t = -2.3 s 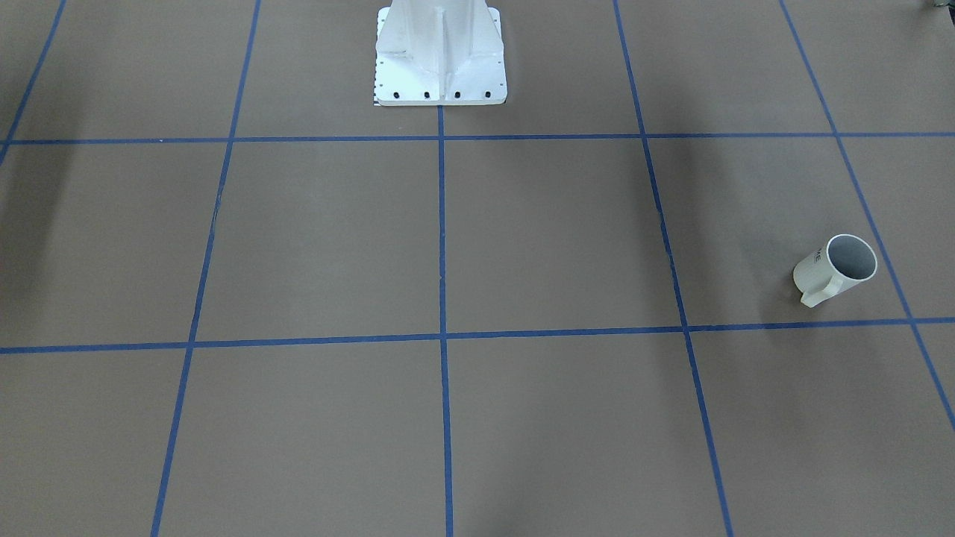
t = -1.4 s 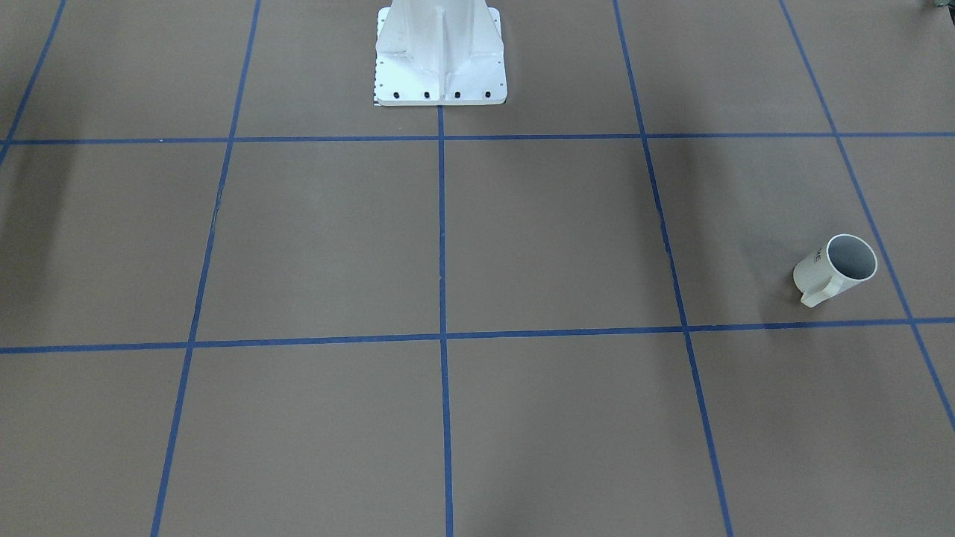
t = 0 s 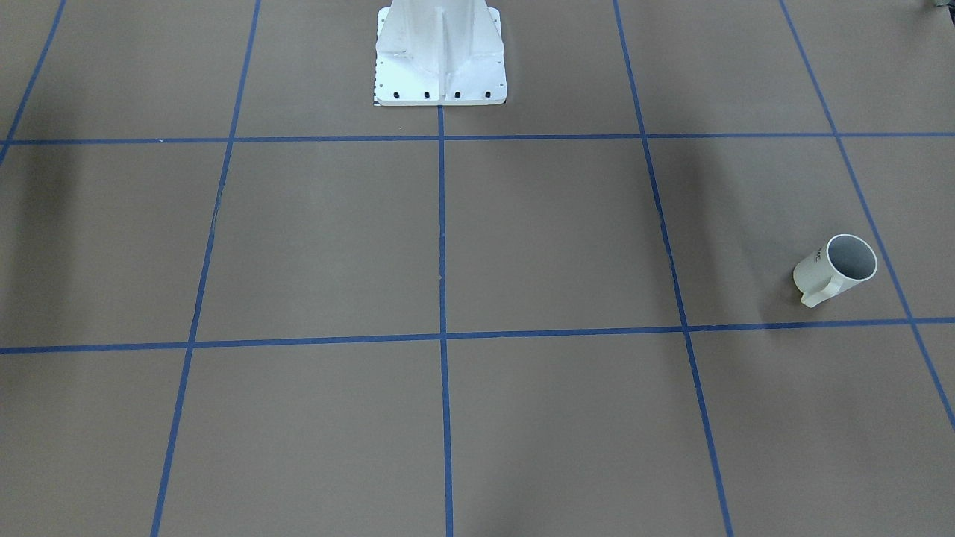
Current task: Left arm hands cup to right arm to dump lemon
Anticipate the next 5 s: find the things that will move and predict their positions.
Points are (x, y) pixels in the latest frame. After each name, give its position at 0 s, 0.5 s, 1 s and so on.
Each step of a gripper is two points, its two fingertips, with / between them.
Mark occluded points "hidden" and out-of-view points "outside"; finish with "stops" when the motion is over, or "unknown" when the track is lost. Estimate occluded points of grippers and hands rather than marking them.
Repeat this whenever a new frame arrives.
white mug: (834, 268) (834, 268) (834, 268) (834, 268) (830, 272) (804, 291) (779, 310) (738, 323) (616, 302) (515, 282) (481, 264)
robot's left gripper: outside outside/(923, 239) (928, 253)/(876, 245) (900, 261)/(852, 254) (871, 262)/(863, 261) (858, 260)/(856, 259) (832, 281)/(830, 282) (782, 305)/(781, 306) (638, 284)/(637, 286) (533, 245)/(532, 247) (501, 231)/(500, 233)
robot's right gripper: outside outside (11, 241)/outside (17, 241)/outside (17, 241)/outside (24, 244)/outside (87, 256)/(18, 296) (173, 275)/(104, 317) (313, 272)/(246, 312) (399, 242)/(340, 274) (423, 224)/(366, 249)

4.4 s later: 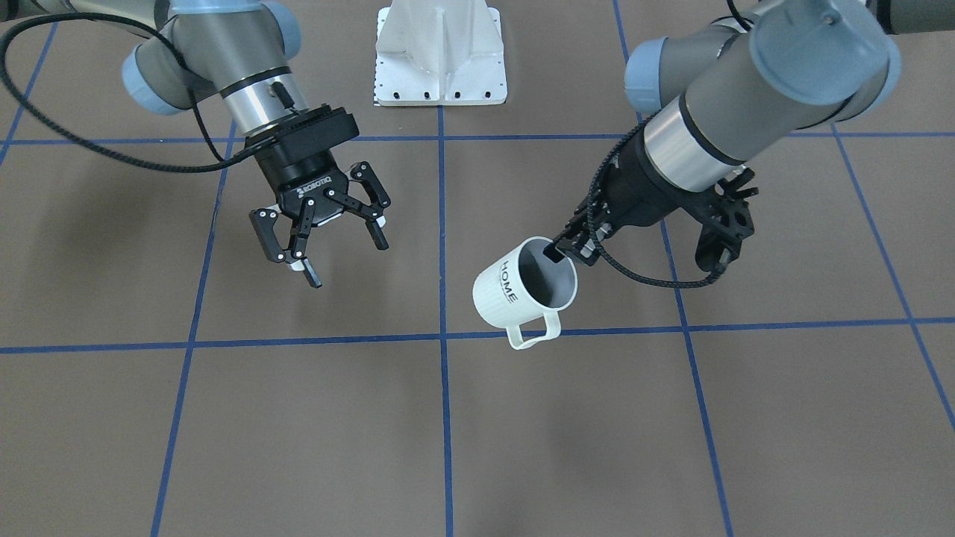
white mug: (524, 286) (489, 268) (455, 250) (432, 235) (420, 222) (414, 215) (412, 211) (411, 208) (410, 206) (409, 203) (383, 222)
yellow-green lemon: hidden hidden (431, 242) (425, 235) (413, 224) (408, 217) (406, 213) (405, 211) (405, 210) (404, 209) (380, 229)
robot's left gripper: (550, 253)/(549, 255) (508, 234)/(507, 235) (481, 221)/(480, 223) (456, 203)/(455, 205) (445, 192)/(443, 193) (438, 185)/(437, 187) (437, 183)/(436, 184) (437, 181)/(435, 183) (434, 175)/(433, 176) (436, 172)/(431, 176) (479, 168)/(438, 200)
robot's right gripper: (385, 249)/(324, 283) (419, 228)/(361, 254) (433, 214)/(377, 237) (437, 211)/(381, 233) (436, 212)/(380, 233) (436, 213)/(380, 233) (436, 213)/(380, 233) (435, 214)/(379, 234) (435, 214)/(378, 234) (434, 215)/(384, 233) (427, 219)/(375, 238)

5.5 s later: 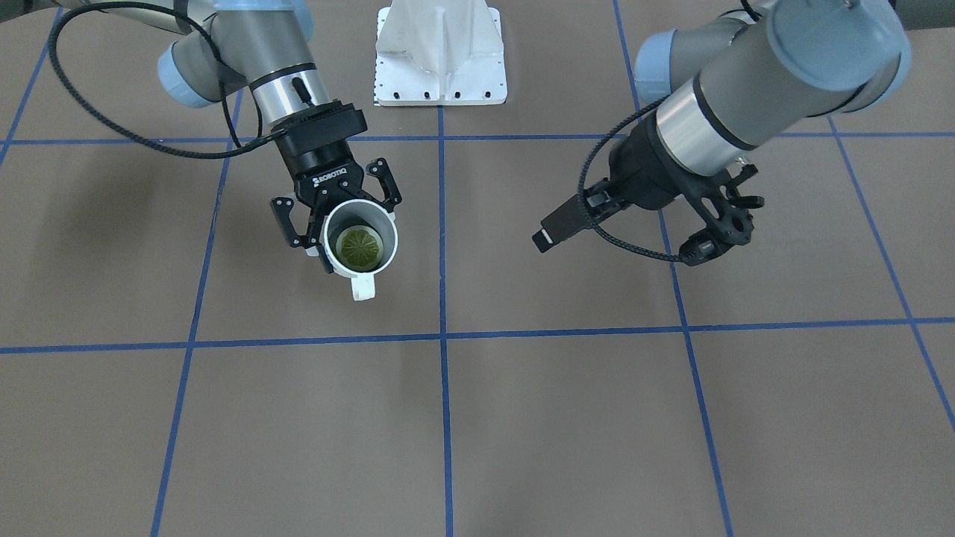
white mug: (358, 240) (252, 264) (126, 257) (30, 212) hidden hidden hidden hidden hidden hidden hidden
yellow-green lemon: (357, 248) (258, 264) (146, 258) hidden hidden hidden hidden hidden hidden hidden hidden
robot's left gripper: (585, 221)/(538, 244) (727, 281)/(675, 284) (891, 307)/(827, 289) outside/(891, 285) outside/(899, 281) stops
robot's right gripper: (391, 246)/(336, 271) (299, 277)/(238, 304) (179, 258)/(111, 280) (72, 216)/(3, 237) outside outside outside outside outside outside outside

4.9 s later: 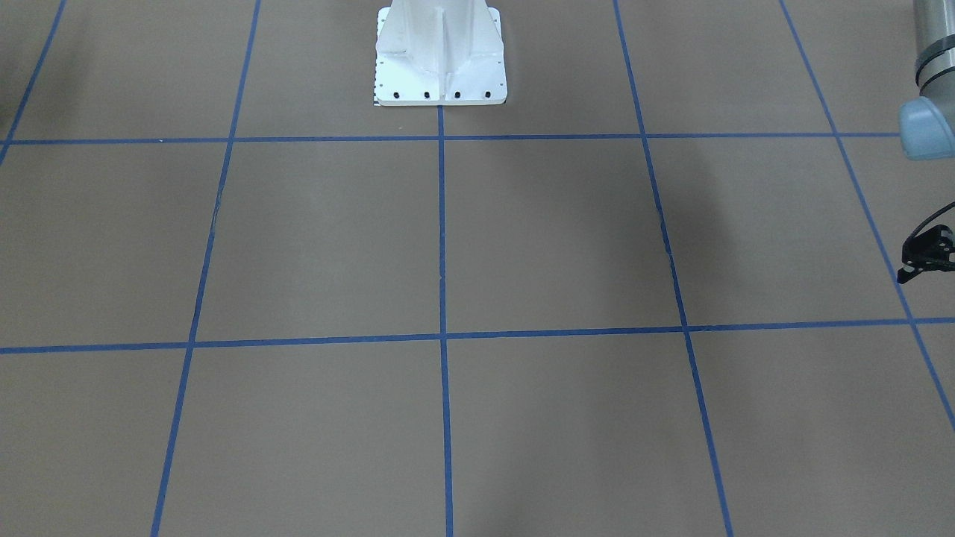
white mug: hidden hidden hidden hidden hidden hidden hidden hidden (7, 262) (105, 298) (203, 334)
robot's left gripper: outside/(902, 280) outside/(902, 280) outside/(902, 280) outside/(902, 280) outside/(902, 279) outside/(902, 277) outside/(903, 276) outside/(903, 276) outside/(901, 277) (954, 305)/(889, 289) (887, 307)/(829, 297)
robot's right gripper: outside outside outside outside outside outside outside outside outside (123, 325)/(80, 349) (247, 346)/(194, 371)

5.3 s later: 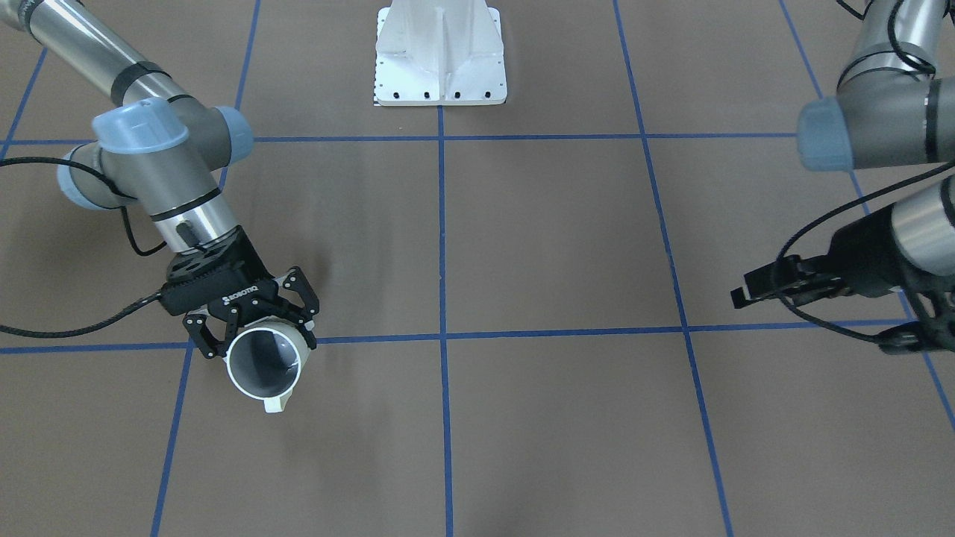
white mug: (269, 358) (346, 342) (406, 306) (437, 278) (447, 271) (452, 268) (452, 268) (452, 267) (452, 267) (451, 268) (457, 276)
robot's left gripper: (792, 300)/(737, 300) (666, 274)/(609, 284) (610, 273)/(554, 290) (564, 267)/(510, 284) (538, 259)/(483, 272) (506, 258)/(470, 265) (492, 257)/(472, 261) (484, 260)/(482, 260) (484, 260)/(482, 260) (484, 260)/(481, 260) (486, 268)/(484, 268)
robot's right gripper: (311, 348)/(255, 373) (367, 343)/(312, 364) (426, 311)/(377, 326) (455, 289)/(408, 301) (466, 282)/(418, 294) (470, 280)/(423, 292) (471, 280)/(424, 291) (471, 277)/(419, 290) (472, 274)/(419, 288) (474, 252)/(422, 266) (475, 222)/(421, 238)

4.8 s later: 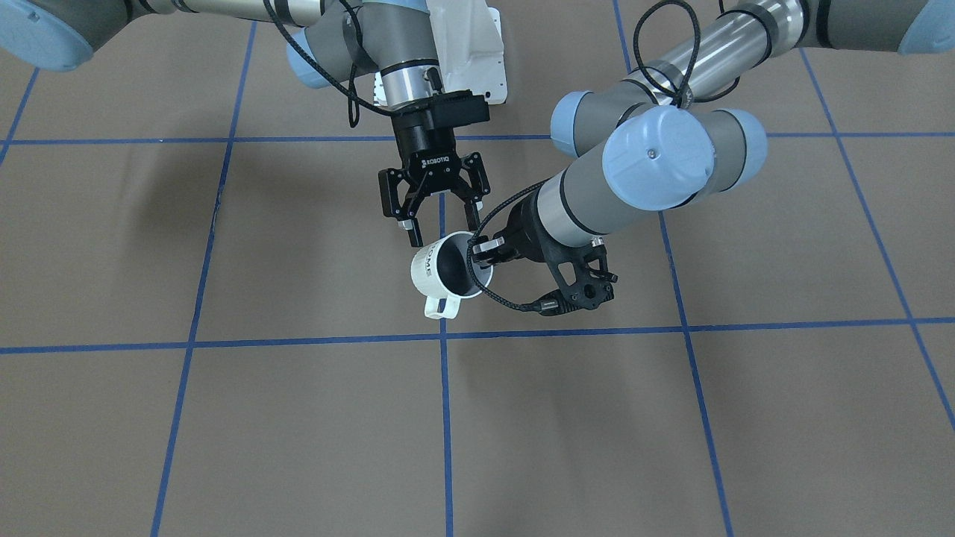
white mug: (451, 268) (466, 285) (482, 302) (545, 308) (649, 304) (733, 288) (804, 265) (820, 259) stops
robot's left gripper: (484, 262)/(482, 263) (489, 274)/(487, 274) (504, 291)/(502, 292) (564, 315)/(562, 316) (670, 313)/(668, 313) (803, 276)/(801, 275) (861, 258)/(859, 258) (859, 260)/(857, 260) (844, 260)/(841, 259) (874, 258)/(831, 248) outside/(937, 220)
robot's right gripper: (474, 232)/(421, 247) (477, 213)/(421, 230) (434, 247)/(371, 273) (336, 288)/(263, 312) (201, 300)/(125, 316) (45, 298)/outside outside outside stops

